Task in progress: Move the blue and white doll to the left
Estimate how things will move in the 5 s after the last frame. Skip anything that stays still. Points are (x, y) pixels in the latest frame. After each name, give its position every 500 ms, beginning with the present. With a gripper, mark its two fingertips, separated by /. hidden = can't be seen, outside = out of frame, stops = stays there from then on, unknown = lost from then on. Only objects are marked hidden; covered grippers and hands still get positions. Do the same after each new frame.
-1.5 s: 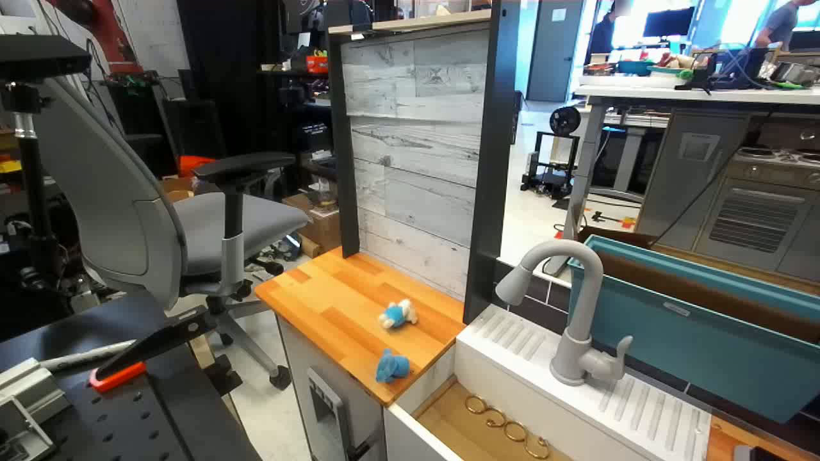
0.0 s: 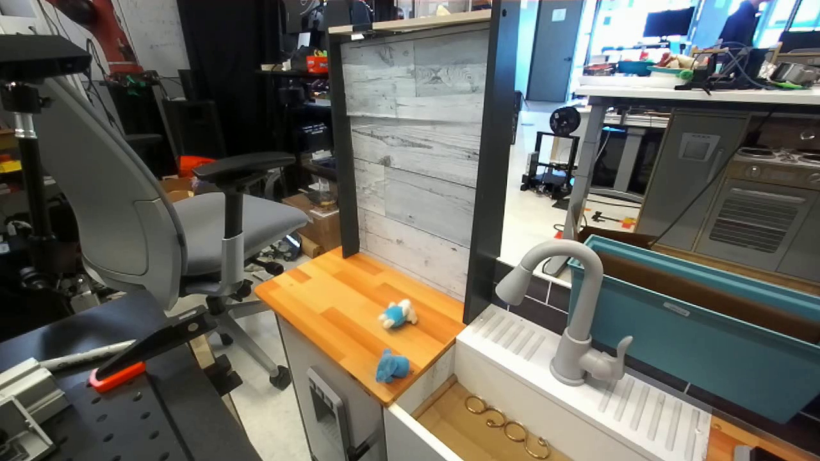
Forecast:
blue and white doll: (397, 314) (397, 314) (397, 314) (397, 314) (397, 314) (397, 314) (397, 314) (390, 304) (364, 293) (346, 289) (338, 294)
gripper: outside outside (297, 166)/(231, 136) (354, 269)/(299, 241) (401, 298)/(355, 277) (402, 314)/(360, 296) (405, 329)/(372, 314) (396, 316)/(386, 311) (367, 304)/(363, 302) (345, 296)/(340, 294) (345, 307)/(329, 300)

